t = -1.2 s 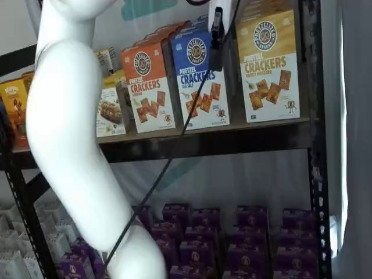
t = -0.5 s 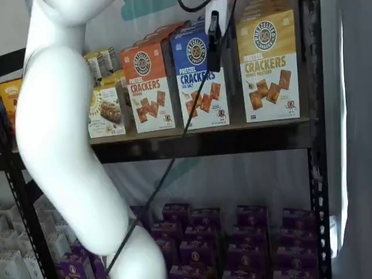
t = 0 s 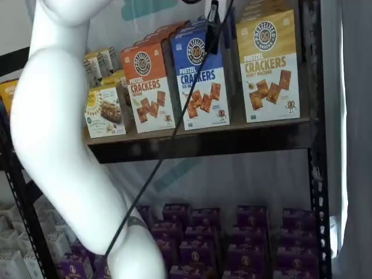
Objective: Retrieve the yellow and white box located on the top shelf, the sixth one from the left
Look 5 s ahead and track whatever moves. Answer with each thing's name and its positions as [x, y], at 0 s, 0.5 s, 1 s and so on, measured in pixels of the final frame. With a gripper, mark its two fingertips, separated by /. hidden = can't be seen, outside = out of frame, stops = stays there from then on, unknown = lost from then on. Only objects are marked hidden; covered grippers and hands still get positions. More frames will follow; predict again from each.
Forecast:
black two-finger gripper: [211, 53]/[217, 47] [219, 40]/[225, 35] [237, 40]/[240, 35] [245, 40]/[248, 35] [247, 41]/[249, 36] [249, 42]/[252, 38] stops

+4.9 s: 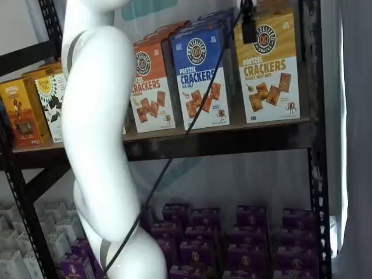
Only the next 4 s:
yellow and white pretzel crackers box: [269, 70] [269, 70] [269, 71] [268, 71] [268, 71] [264, 71] [257, 75] [248, 82] [235, 98]
black two-finger gripper: [249, 42]/[252, 38] [250, 42]/[252, 38] [251, 41]/[252, 38] [251, 41]/[253, 38] [250, 40]/[252, 37] [247, 39]/[250, 36] [240, 42]/[242, 39] [229, 49]/[233, 45] [215, 66]/[219, 61]

